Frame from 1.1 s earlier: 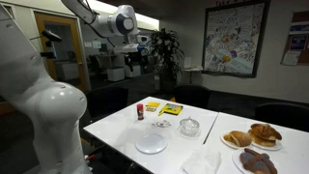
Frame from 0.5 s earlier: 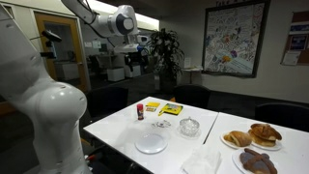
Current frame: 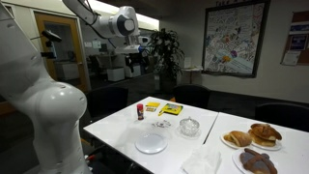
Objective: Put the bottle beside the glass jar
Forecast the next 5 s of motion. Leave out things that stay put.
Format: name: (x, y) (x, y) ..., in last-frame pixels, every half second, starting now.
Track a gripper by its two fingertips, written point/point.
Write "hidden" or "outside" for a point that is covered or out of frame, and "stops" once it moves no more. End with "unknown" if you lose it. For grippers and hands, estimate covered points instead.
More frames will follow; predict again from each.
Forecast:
small bottle with red cap: (140, 112) (140, 112) (140, 112) (140, 112) (140, 112) (140, 112) (140, 112) (140, 112) (140, 112) (140, 111) (146, 104)
gripper: (146, 72)/(134, 72) (154, 80)/(142, 80) (148, 87)/(136, 87) (146, 88)/(134, 87) (142, 91)/(130, 90) (144, 102)/(132, 101) (147, 106)/(136, 107) (148, 106)/(137, 106) (145, 107)/(136, 106) (144, 107)/(137, 107) (148, 100)/(142, 101)

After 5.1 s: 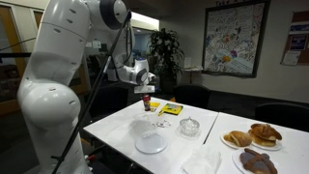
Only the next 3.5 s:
small bottle with red cap: (147, 103) (162, 103) (175, 108) (178, 109) (179, 111) (180, 114) (179, 116) (179, 116)
gripper: (150, 99)/(144, 99) (166, 99)/(160, 99) (180, 104)/(173, 104) (181, 104)/(174, 104) (183, 103)/(176, 102) (185, 110)/(178, 108) (187, 111)/(178, 108) (182, 106)/(172, 102)

